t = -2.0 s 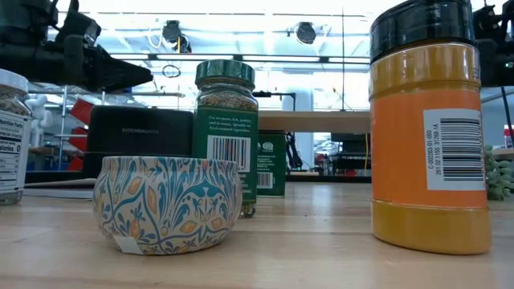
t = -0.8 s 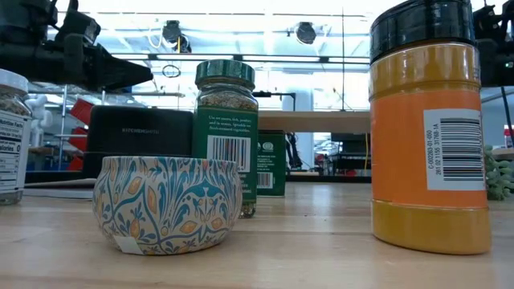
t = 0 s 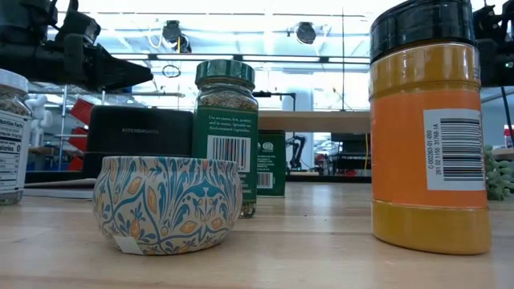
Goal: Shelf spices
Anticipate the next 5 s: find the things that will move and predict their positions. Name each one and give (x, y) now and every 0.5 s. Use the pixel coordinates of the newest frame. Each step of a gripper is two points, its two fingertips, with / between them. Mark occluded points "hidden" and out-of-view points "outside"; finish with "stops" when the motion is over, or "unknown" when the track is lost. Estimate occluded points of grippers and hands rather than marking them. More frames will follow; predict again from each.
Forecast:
robot's right gripper: (395, 73)/(392, 75) (395, 72)/(392, 74) (395, 60)/(393, 66) outside outside outside (408, 27)/(401, 39) (348, 22)/(340, 35) outside outside outside

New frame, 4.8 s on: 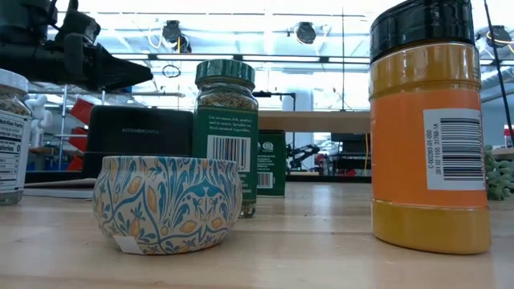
robot's left gripper: (154, 79)/(151, 75) (152, 52)/(150, 43) (146, 19)/(136, 3) (155, 9)/outside (180, 35)/(168, 23) (167, 73)/(155, 64) (162, 67)/(147, 55) (199, 96)/(193, 94) (220, 125)/(219, 124) (226, 124)/(226, 119) (238, 130)/(236, 124)
robot's right gripper: outside outside outside outside/(414, 1) (407, 19)/(384, 34) (353, 66)/(340, 74) (311, 92)/(306, 96) (317, 103)/(313, 104) (321, 86)/(317, 90) stops

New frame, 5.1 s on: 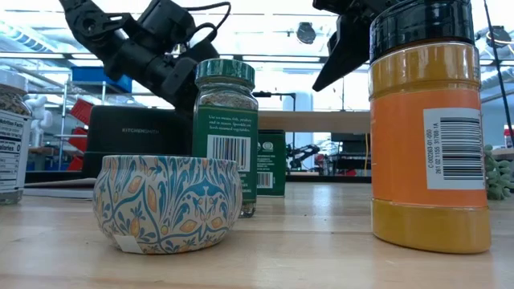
dark spice jar with yellow top: hidden hidden hidden hidden hidden hidden (252, 43) (259, 39) (267, 33) (272, 27) (276, 21)
robot's left gripper: (240, 131)/(238, 124) (249, 140)/(249, 134) (251, 148)/(255, 145) (252, 147)/(254, 146) (256, 140)/(258, 138) (258, 92)/(259, 85) (265, 36)/(261, 22) (277, 22)/(274, 7) (291, 11)/outside (291, 12)/outside (290, 12)/outside
robot's right gripper: (318, 85)/(315, 89) (314, 82)/(312, 86) (313, 81)/(311, 86) (311, 93)/(312, 99) (304, 102)/(306, 108) (285, 83)/(289, 91) (269, 57)/(274, 67) (262, 40)/(267, 53) (260, 34)/(265, 47) (261, 35)/(265, 47) (267, 35)/(272, 44)

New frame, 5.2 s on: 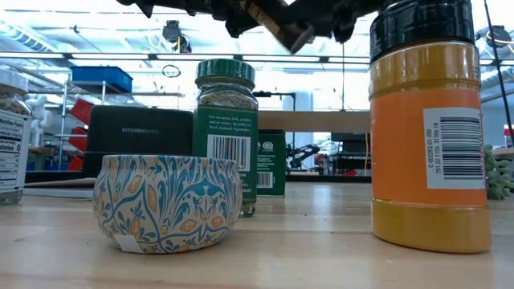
dark spice jar with yellow top: (279, 18) (283, 14) (287, 11) (288, 9) (289, 13) (288, 16) (283, 19) (277, 22) (275, 24) (273, 27) (273, 30)
robot's left gripper: (281, 12)/outside (273, 11)/outside (275, 1)/outside outside (280, 3)/outside (279, 4)/outside (278, 8)/outside (279, 2)/outside (277, 11)/outside (274, 29)/(275, 17) (270, 37)/(273, 27)
robot's right gripper: (281, 18)/(286, 28) (287, 11)/(292, 21) (287, 8)/(291, 18) (285, 3)/(289, 14) (287, 10)/(290, 21) (289, 10)/(289, 23) (274, 18)/(275, 30) (272, 11)/(273, 23) (270, 15)/(272, 26) (268, 27)/(272, 36) (269, 35)/(273, 43)

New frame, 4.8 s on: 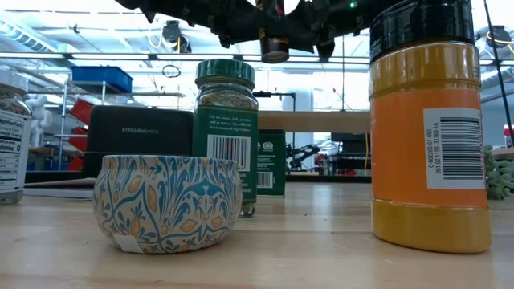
dark spice jar with yellow top: (272, 28) (275, 38) (278, 61) (279, 80) (281, 84) (283, 86) (289, 86) (296, 86) stops
robot's left gripper: (272, 34)/(274, 24) (273, 46)/(277, 38) (279, 68)/(283, 62) (277, 83)/(282, 79) (277, 90)/(282, 87) (277, 93)/(282, 90) (276, 97)/(280, 94) (275, 100)/(279, 97) (275, 99)/(279, 96) (274, 94)/(278, 91) (272, 95)/(276, 92)
robot's right gripper: (268, 33)/(272, 41) (271, 44)/(276, 51) (271, 73)/(277, 78) (271, 87)/(277, 91) (274, 93)/(280, 97) (276, 97)/(282, 101) (281, 97)/(287, 102) (288, 97)/(294, 102) (287, 97)/(294, 102) (288, 94)/(295, 98) (295, 82)/(301, 87)

